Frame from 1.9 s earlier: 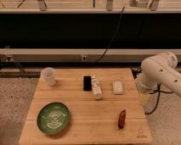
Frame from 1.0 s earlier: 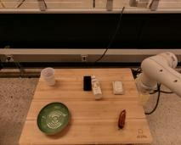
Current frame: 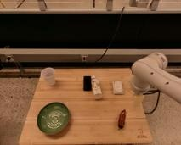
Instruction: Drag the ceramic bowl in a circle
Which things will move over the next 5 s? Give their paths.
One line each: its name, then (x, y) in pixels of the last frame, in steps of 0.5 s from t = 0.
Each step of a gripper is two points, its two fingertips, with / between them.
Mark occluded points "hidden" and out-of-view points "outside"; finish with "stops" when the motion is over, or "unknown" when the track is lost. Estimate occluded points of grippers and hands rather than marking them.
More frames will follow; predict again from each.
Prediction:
robot's right gripper: (135, 106)/(128, 86) (130, 108)/(122, 87) (123, 109)/(113, 89) (116, 112)/(104, 93) (110, 113)/(96, 95) (104, 116)/(88, 99) (95, 121)/(78, 106) (93, 123)/(75, 109) (91, 123)/(73, 110) stops

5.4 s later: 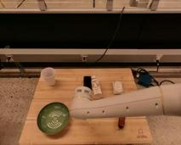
robot's right gripper: (89, 122)/(71, 110) (88, 123)/(70, 111) (86, 123)/(67, 112) (84, 122)/(66, 112) (83, 122)/(64, 113) (81, 122)/(63, 114) (81, 123)/(62, 115) (79, 124)/(60, 116) stops

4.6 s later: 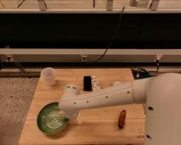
green ceramic bowl: (53, 118) (53, 118) (53, 118) (53, 118) (53, 118) (53, 118) (54, 118) (55, 117) (59, 111) (62, 107) (65, 107)
robot's right gripper: (79, 124)/(60, 117) (79, 124)/(60, 117) (80, 124)/(61, 117) (80, 124)/(61, 117) (80, 125)/(62, 118) (80, 125)/(62, 118) (77, 124)/(65, 120) (72, 120)/(68, 119) (73, 116)/(72, 115) (74, 114)/(73, 113) (80, 113)/(78, 113)

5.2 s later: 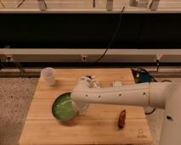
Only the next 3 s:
green ceramic bowl: (66, 107) (66, 107) (64, 108) (64, 108) (63, 107) (63, 107) (62, 106)
robot's right gripper: (79, 114)/(78, 113) (79, 113)/(78, 113) (77, 114)/(76, 114) (77, 115)/(76, 114) (75, 114)/(74, 113) (75, 112)/(74, 112) (75, 112)/(74, 112)

